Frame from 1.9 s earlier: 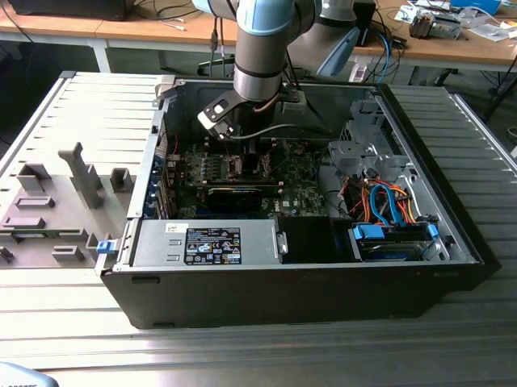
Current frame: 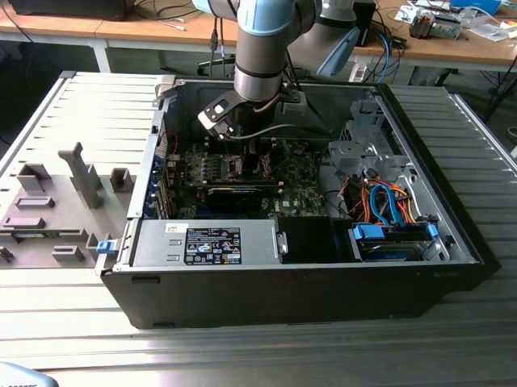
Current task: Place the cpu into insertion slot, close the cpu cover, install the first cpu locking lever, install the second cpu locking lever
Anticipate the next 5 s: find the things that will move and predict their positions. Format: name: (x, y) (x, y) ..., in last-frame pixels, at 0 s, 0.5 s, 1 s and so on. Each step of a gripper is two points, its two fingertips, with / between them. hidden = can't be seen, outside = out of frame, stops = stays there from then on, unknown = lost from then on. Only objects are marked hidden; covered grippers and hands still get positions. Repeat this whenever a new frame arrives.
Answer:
gripper: (248, 177)/(247, 162) (248, 178)/(247, 161) (248, 177)/(247, 160) (248, 175)/(247, 157) (248, 172)/(247, 164) (247, 170)/(247, 169) (248, 169)/(248, 168) (249, 166)/(249, 166) (249, 163)/(249, 162) (249, 158)/(249, 157) (249, 152)/(249, 152)

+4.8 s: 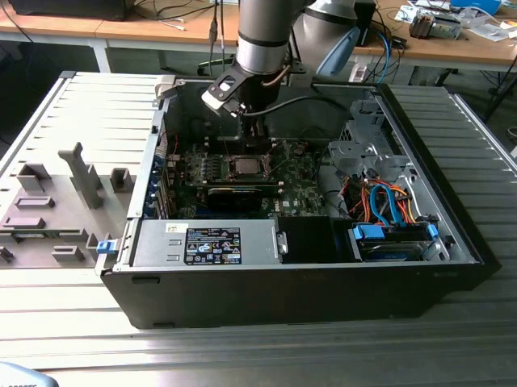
gripper: (249, 154)/(249, 154) (249, 149)/(249, 149) (250, 143)/(250, 143) (250, 138)/(250, 138) (250, 138)/(250, 138) (252, 138)/(252, 138) (255, 138)/(255, 138) (257, 139)/(257, 139) (258, 139)/(257, 139) (261, 139)/(261, 139) (264, 139)/(264, 139)

